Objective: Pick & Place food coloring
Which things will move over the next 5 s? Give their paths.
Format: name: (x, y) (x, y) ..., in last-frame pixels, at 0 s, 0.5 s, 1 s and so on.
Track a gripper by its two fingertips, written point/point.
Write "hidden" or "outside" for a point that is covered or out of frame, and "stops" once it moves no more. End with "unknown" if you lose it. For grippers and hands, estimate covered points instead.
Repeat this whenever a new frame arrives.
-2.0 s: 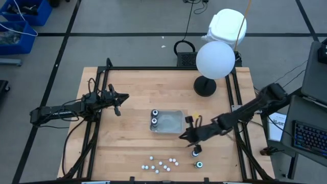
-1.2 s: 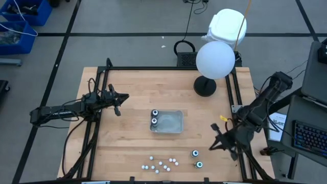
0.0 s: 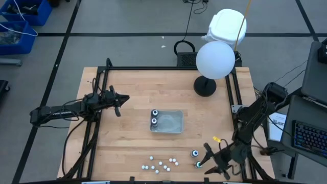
green food coloring bottle: (198, 165) (198, 165) (198, 165) (198, 165) (198, 165) (198, 165) (198, 165) (198, 166) (202, 160) (202, 152) (189, 138)
robot's right gripper: (203, 174)/(198, 166) (199, 172)/(196, 165) (200, 169)/(197, 162) (201, 168)/(197, 160) (200, 168)/(197, 160) (200, 168)/(197, 161) (199, 168)/(197, 162) (199, 169)/(197, 165) (205, 171)/(202, 166) (206, 149)/(204, 145) (192, 117)/(192, 113)

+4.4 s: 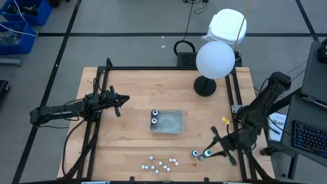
green food coloring bottle: (205, 155) (192, 141) (178, 127) (165, 113) (164, 114) stops
robot's right gripper: (207, 155)/(205, 150) (196, 123)/(195, 118) (178, 114)/(177, 109) (165, 113)/(164, 109) (162, 113)/(162, 109) (161, 113)/(162, 110) (161, 114)/(161, 111) (162, 115)/(162, 111) (160, 115)/(161, 110) (159, 114)/(159, 107) (174, 118)/(173, 110)

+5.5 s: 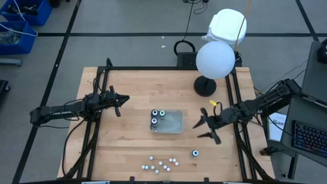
blue food coloring bottle: (194, 154) (194, 154) (194, 154) (194, 154) (194, 154) (194, 154) (194, 154) (194, 154) (194, 158) (182, 155) (172, 145)
robot's right gripper: (197, 138)/(193, 130) (204, 147)/(200, 139) (204, 145)/(200, 137) (202, 144)/(200, 140) (201, 143)/(201, 142) (200, 151)/(196, 144) (196, 157)/(192, 149) (195, 156)/(192, 151) (195, 158)/(193, 154) (182, 159)/(180, 155) (166, 131)/(165, 127)

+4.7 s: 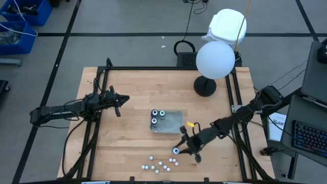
blue food coloring bottle: (175, 151) (170, 141) (165, 132) (160, 122) stops
robot's right gripper: (175, 152)/(173, 148) (164, 122)/(164, 118) (161, 122)/(161, 118) (160, 123)/(160, 119) (159, 123)/(160, 120) (159, 124)/(159, 118) (159, 122)/(160, 116) (161, 119)/(161, 118) (176, 114)/(176, 114) (196, 111)/(196, 111) (199, 112)/(199, 112)

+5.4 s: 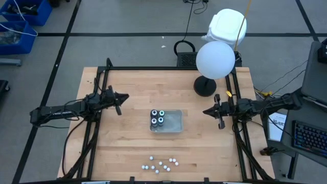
robot's left gripper: (129, 95)/(130, 96) (131, 101)/(131, 102) (133, 115)/(132, 117) (134, 138)/(133, 140) (141, 160)/(141, 162) (142, 163)/(142, 165) (143, 166)/(143, 168) (143, 171)/(143, 173) (145, 167)/(145, 170) stops

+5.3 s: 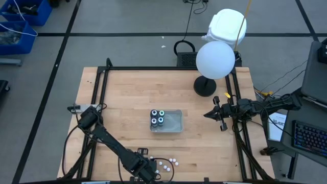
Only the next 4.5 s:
robot's left gripper: (145, 166)/(144, 170) (141, 164)/(141, 167) (141, 164)/(141, 168) (140, 160)/(140, 163) (153, 137)/(153, 140) (167, 120)/(167, 123) (174, 111)/(174, 114) (174, 114)/(173, 117) (172, 115)/(172, 118) (173, 117)/(172, 119)

